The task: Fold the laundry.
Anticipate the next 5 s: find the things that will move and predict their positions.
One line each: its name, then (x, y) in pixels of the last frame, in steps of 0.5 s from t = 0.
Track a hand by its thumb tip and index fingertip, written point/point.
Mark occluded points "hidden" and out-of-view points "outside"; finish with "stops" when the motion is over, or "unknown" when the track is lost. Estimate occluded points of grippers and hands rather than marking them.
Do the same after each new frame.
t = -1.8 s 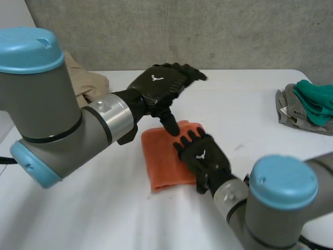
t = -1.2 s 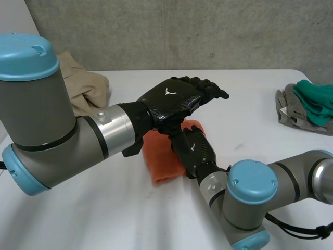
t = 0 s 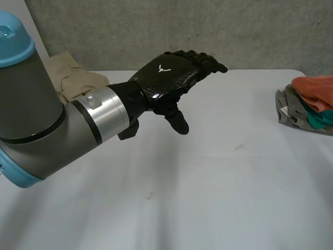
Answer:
khaki shorts: (69, 84) (69, 84) (69, 84) (69, 84) (87, 58) (180, 171) (178, 161) (177, 151) (176, 141) (178, 149) (175, 122)
left robot hand: (185, 132)/(226, 71) (190, 118)/(229, 56) (168, 62)/(185, 10) (56, 96)/(59, 57) (95, 21)/(94, 8) (185, 176)/(210, 122) (156, 144)/(172, 105) (127, 112)/(135, 88) (99, 81)/(98, 70) (110, 99)/(111, 87) (98, 52)/(97, 40)
right robot hand: outside outside outside (235, 146)/(214, 101) (238, 157)/(218, 110) (274, 136)/(264, 87) (263, 138)/(246, 97) (252, 140)/(229, 107) (240, 142)/(211, 117) (219, 144)/(199, 117) (222, 72)/(211, 50)

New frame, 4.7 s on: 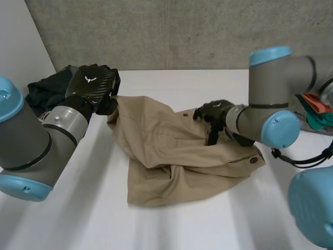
khaki shorts: (180, 152) (172, 102) (156, 76) (166, 112) (176, 131) (176, 130) (176, 128) (193, 171) (206, 144) (209, 137) (215, 140)
left robot hand: (114, 106)/(116, 94) (87, 16)/(84, 4) outside outside (118, 61)/(111, 23) (117, 108)/(117, 80) (117, 155)/(123, 137) (113, 204)/(129, 182) (131, 125)/(141, 98) (150, 116)/(164, 74) (145, 131)/(161, 84)
right robot hand: (211, 144)/(195, 117) (229, 23)/(221, 5) outside (238, 28)/(234, 1) (233, 69)/(229, 23) (239, 106)/(231, 72) (244, 142)/(232, 121) (274, 202)/(252, 184) (268, 132)/(255, 111) (264, 130)/(253, 93) (281, 146)/(271, 121)

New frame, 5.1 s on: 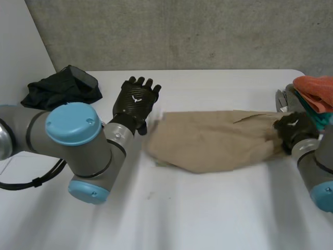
orange towel: (319, 94) (319, 94) (319, 94) hidden hidden (319, 94) (319, 95) (319, 98) (320, 101) (320, 104) (320, 104)
khaki shorts: (217, 141) (199, 144) (196, 146) (192, 148) (190, 145) (197, 125) (247, 64) (316, 80) (317, 80) (316, 83) (316, 83)
left robot hand: (143, 133)/(159, 87) (140, 125)/(154, 74) (182, 135)/(196, 83) (169, 154)/(181, 108) (177, 147)/(203, 98) (191, 131)/(230, 74) (190, 107)/(225, 43) (191, 111)/(225, 46) (195, 111)/(228, 45) (170, 88)/(197, 20) (55, 59)/(56, 14)
right robot hand: (285, 148)/(275, 128) (177, 154)/(172, 128) (216, 137)/(208, 96) (236, 147)/(223, 107) (219, 157)/(204, 117) (209, 141)/(196, 103) (245, 57)/(237, 23) outside outside outside (250, 104)/(232, 64)

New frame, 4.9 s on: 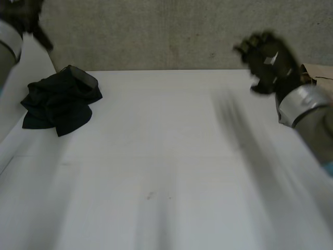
black shorts: (61, 101) (61, 101) (70, 90) (114, 117) (158, 145) (166, 153) (184, 170) (196, 182) (193, 180) (192, 171) (171, 120)
left robot hand: (51, 48)/(52, 0) (70, 99)/(71, 68) (79, 60)/(81, 44) (82, 90)/(87, 61) (85, 121)/(92, 77) (92, 130)/(101, 87) (120, 134)/(133, 92) (138, 138)/(150, 109) (135, 130)/(142, 118) (133, 98)/(140, 83) (118, 39)/(121, 27)
right robot hand: (252, 89)/(235, 48) (240, 163)/(221, 128) (245, 160)/(226, 126) (243, 162)/(222, 126) (242, 164)/(219, 126) (213, 183)/(200, 162) (232, 173)/(209, 138) (239, 160)/(213, 118) (236, 139)/(216, 104) (232, 120)/(217, 95) (228, 83)/(221, 75)

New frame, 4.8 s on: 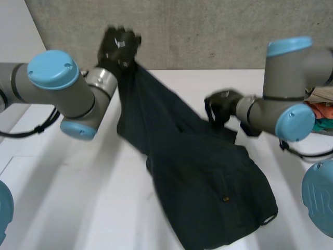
black shorts: (191, 161) (142, 57) (143, 101) (164, 114) (189, 104) (196, 98) (199, 134) (197, 136) (192, 130) (188, 107) (192, 92)
left robot hand: (133, 65)/(139, 44) (96, 0)/(94, 0) (127, 89)/(133, 77) (119, 89)/(124, 79) (110, 79)/(114, 67) (124, 63)/(128, 51) (133, 125)/(138, 114) (135, 132)/(140, 121) (133, 127)/(138, 115) (110, 90)/(115, 78) (93, 68)/(98, 56)
right robot hand: (219, 127)/(210, 120) (242, 17)/(237, 8) (199, 131)/(191, 91) (198, 107)/(186, 90) (230, 71)/(216, 58) (226, 81)/(212, 67) (237, 141)/(223, 127) (250, 144)/(239, 120) (245, 152)/(238, 127) (258, 81)/(246, 66) (264, 49)/(251, 39)

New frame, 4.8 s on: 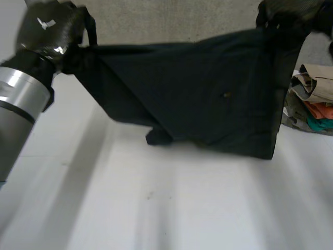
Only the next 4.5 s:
black shorts: (198, 91) (183, 94) (174, 112) (186, 176) (182, 180) (182, 179) (181, 176) (182, 176) (184, 182) (187, 188)
left robot hand: (88, 56)/(94, 44) (101, 85)/(105, 73) (111, 130)/(115, 118) (115, 202)/(125, 181) (132, 133)/(149, 95) (142, 132)/(150, 115) (125, 139)/(130, 121) (110, 163)/(121, 122) (117, 199)/(125, 173) (125, 235)/(129, 224)
right robot hand: (273, 34)/(259, 25) (250, 72)/(239, 60) (238, 124)/(227, 109) (262, 204)/(244, 186) (257, 198)/(240, 177) (254, 197)/(237, 174) (253, 196)/(236, 172) (258, 192)/(240, 165) (265, 208)/(246, 185) (273, 225)/(252, 205)

